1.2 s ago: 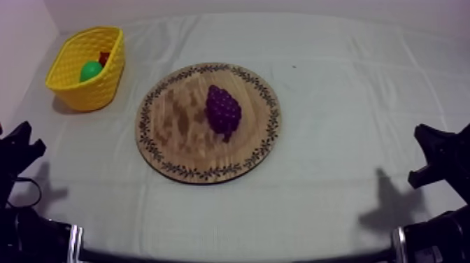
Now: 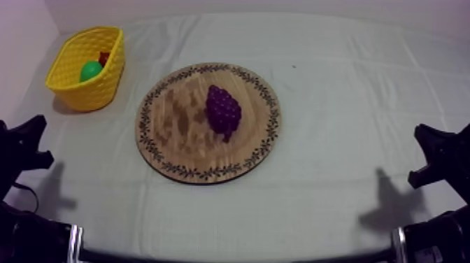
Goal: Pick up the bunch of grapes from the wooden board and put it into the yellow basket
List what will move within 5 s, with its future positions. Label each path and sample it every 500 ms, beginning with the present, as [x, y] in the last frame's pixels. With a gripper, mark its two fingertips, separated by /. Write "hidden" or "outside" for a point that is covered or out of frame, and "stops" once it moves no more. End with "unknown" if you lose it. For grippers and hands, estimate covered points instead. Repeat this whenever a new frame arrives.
purple grape bunch: [223, 112] [223, 112] [223, 112] [223, 112] [223, 112] [223, 112] [223, 112] [223, 112] [222, 113] [199, 103] [145, 76]
robot's left gripper: [47, 122]/[47, 122] [31, 82]/[31, 82] [42, 8]/[42, 8] outside [175, 36]/[187, 36] [166, 66]/[225, 59] [182, 91]/[236, 88] [195, 104]/[243, 104] [204, 112]/[241, 117] [202, 102]/[232, 106] [141, 74]/[171, 81]

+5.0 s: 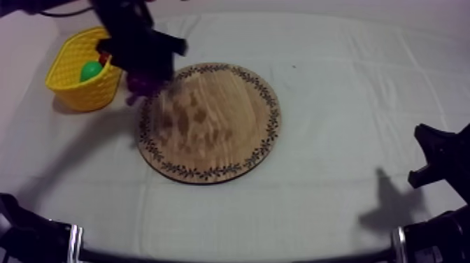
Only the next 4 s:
purple grape bunch: [145, 76] [115, 50] [85, 24] [86, 33] [95, 50] [100, 60] stops
red toy fruit: [104, 60] [104, 60] [104, 60] [98, 63] [91, 66] [85, 68] stops
robot's left gripper: [141, 74]/[171, 81] [70, 26]/[96, 29] [71, 10]/[94, 9] [80, 42]/[103, 41] [65, 38]/[100, 36] [52, 15]/[60, 13] [33, 21]/[34, 20] [24, 85]/[24, 85] [37, 126]/[37, 126]

